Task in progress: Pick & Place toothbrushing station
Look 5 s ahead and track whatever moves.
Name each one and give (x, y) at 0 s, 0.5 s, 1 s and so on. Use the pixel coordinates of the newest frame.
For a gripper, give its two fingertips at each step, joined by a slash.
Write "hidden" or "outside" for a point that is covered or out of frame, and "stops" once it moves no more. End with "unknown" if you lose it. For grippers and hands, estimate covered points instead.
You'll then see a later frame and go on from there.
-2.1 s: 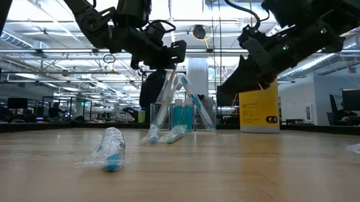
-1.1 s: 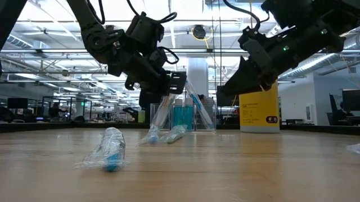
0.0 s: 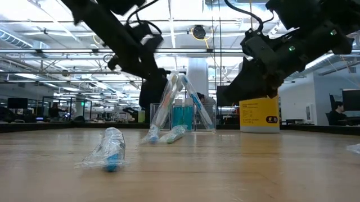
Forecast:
small blue mouthwash bottle: hidden hidden hidden hidden hidden hidden hidden hidden (114, 63) (139, 84) (145, 80)
robot's left gripper: (152, 78)/(161, 76) (86, 72)/(78, 58) outside outside outside outside outside outside (113, 63)/(105, 69) (138, 78)/(131, 84) (144, 74)/(138, 80)
robot's right gripper: (225, 96)/(229, 100) (227, 104)/(231, 108) (212, 81)/(216, 87) (210, 78)/(214, 84) (211, 79)/(214, 84) (211, 79)/(214, 84) (211, 79)/(214, 84) (210, 77)/(213, 83) (204, 64)/(208, 76) (185, 50)/(190, 66) (147, 67)/(156, 86)

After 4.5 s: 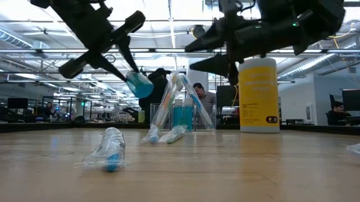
small blue mouthwash bottle: (139, 84) (145, 80) (152, 76) (157, 74) (160, 76) (167, 61) (171, 54) (172, 54) (172, 55) (172, 56) (178, 57)
robot's left gripper: (138, 78)/(131, 84) (144, 74)/(138, 80) (148, 69)/(143, 75) (152, 65)/(146, 72) (155, 61)/(144, 74) (143, 40)/(135, 42) (160, 40)/(156, 32) (168, 50)/(166, 44) (167, 50)/(166, 45) (167, 49)/(166, 45) (169, 42)/(168, 40)
robot's right gripper: (185, 50)/(190, 66) (147, 67)/(156, 86) (142, 73)/(149, 88) (145, 78)/(148, 85) (147, 85)/(149, 90) (165, 72)/(167, 74) (168, 67)/(169, 68) (167, 66)/(168, 67) (167, 65)/(168, 66) (167, 65)/(168, 67) (207, 65)/(209, 69)

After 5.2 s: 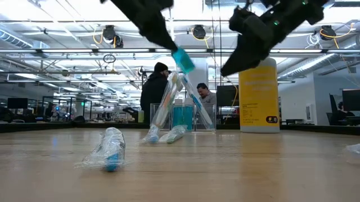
small blue mouthwash bottle: (181, 57) (179, 84) (177, 89) (175, 104) (176, 108) (177, 113) stops
robot's left gripper: (176, 50)/(176, 49) (176, 77)/(176, 77) (173, 81)/(173, 81) (175, 93)/(174, 94) (175, 97)/(174, 99) (166, 54)/(167, 52) (146, 43)/(144, 38) (149, 61)/(148, 56) (148, 59)/(145, 54) (148, 57)/(144, 52) (148, 57)/(144, 51)
robot's right gripper: (221, 71)/(222, 74) (223, 74)/(224, 77) (225, 77)/(226, 80) (221, 72)/(222, 75) (222, 72)/(223, 75) (221, 71)/(223, 76) (221, 51)/(223, 62) (259, 77)/(263, 90) outside outside outside

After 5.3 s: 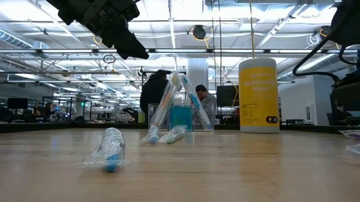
wrapped purple toothbrush: (354, 134) (326, 127) (262, 77) (242, 83) (223, 90) (203, 96) stops
robot's left gripper: (148, 57)/(144, 51) (148, 56)/(145, 51) (150, 54)/(147, 48) (151, 53)/(147, 47) (151, 54)/(148, 49) (151, 54)/(148, 49) (151, 54)/(148, 49) (151, 54)/(148, 48) (149, 62)/(149, 53) (150, 107)/(158, 101) (148, 132)/(158, 127)
robot's right gripper: outside (359, 130)/outside (258, 74)/(259, 75) (219, 49)/(219, 50) (204, 75)/(205, 75) (204, 95)/(205, 95) (204, 97)/(206, 97) (200, 79)/(206, 81) (202, 69)/(208, 72) (202, 63)/(209, 67) (203, 67)/(210, 70)

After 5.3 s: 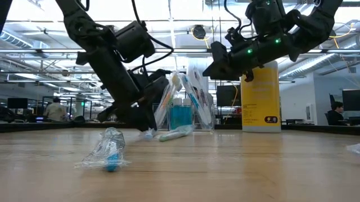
wrapped light blue toothbrush: (147, 135) (129, 131) (147, 76) (156, 53) (158, 58) (159, 68) (161, 82) (162, 94) (161, 97) (159, 100) (160, 101)
robot's left gripper: (148, 133)/(155, 131) (150, 127)/(151, 127) (163, 64)/(163, 64) (171, 34)/(171, 34) (160, 38)/(160, 38) (163, 55)/(163, 55) (168, 69)/(168, 69) (169, 77)/(169, 77) (163, 87)/(164, 88) (161, 91)/(162, 92) (162, 92)/(164, 92)
robot's right gripper: (204, 75)/(211, 77) (200, 78)/(205, 84) (215, 92)/(219, 100) (222, 98)/(226, 106) (219, 95)/(223, 102) stops

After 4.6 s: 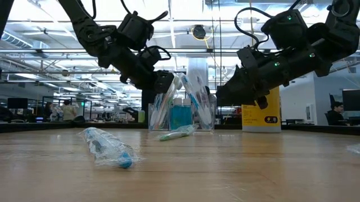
wrapped green toothbrush: (178, 133) (178, 133) (178, 133) (178, 133) (178, 133) (177, 133) (181, 130) (180, 104) (179, 61) (181, 41) (181, 38)
robot's left gripper: (162, 91)/(162, 91) (161, 91)/(164, 92) (159, 88)/(165, 91) (166, 91)/(173, 90) (173, 104)/(180, 98) (176, 135)/(183, 130) (181, 131)/(181, 131) (188, 107)/(188, 106) (178, 50)/(178, 50) (184, 34)/(184, 34) (184, 31)/(184, 31)
robot's right gripper: (217, 96)/(222, 102) (217, 96)/(222, 102) (218, 95)/(222, 101) (218, 97)/(223, 103) (218, 96)/(223, 102) (218, 96)/(222, 102) (218, 96)/(223, 102) (213, 68)/(212, 77) (212, 57)/(211, 65) (200, 19)/(200, 30) (195, 13)/(195, 22)

